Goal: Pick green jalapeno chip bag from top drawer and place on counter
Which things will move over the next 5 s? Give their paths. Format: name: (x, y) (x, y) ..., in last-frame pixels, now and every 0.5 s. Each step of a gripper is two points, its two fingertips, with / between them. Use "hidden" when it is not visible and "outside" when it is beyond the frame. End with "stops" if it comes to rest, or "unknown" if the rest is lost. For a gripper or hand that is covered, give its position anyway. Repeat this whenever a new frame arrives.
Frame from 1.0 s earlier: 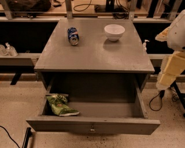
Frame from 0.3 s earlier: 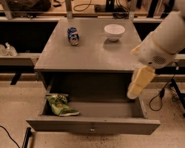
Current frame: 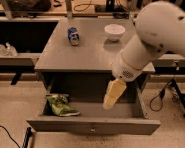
robot gripper: (106, 108)/(110, 65) (102, 108)/(108, 67) (84, 107)/(96, 73) (69, 104)/(80, 79) (61, 102)/(72, 90) (59, 104)/(71, 94) (57, 105)/(71, 95) (57, 106)/(72, 96) (55, 106)/(71, 98) (50, 110)/(66, 101) (52, 110)/(61, 104)

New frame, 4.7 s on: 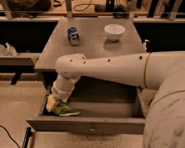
green jalapeno chip bag: (61, 106) (60, 107) (65, 100) (73, 88) (82, 77) (90, 65) (98, 54) (99, 44) (99, 43) (97, 45) (96, 46)
robot gripper: (49, 111)/(64, 102) (53, 110)/(60, 106) (61, 100)/(65, 97) (72, 86)/(74, 84) (82, 72)/(84, 70) (91, 59)/(94, 57) (101, 45)/(103, 43) (101, 36)/(104, 35) (100, 36)/(102, 34) (97, 40)/(101, 36) (93, 44)/(103, 35)

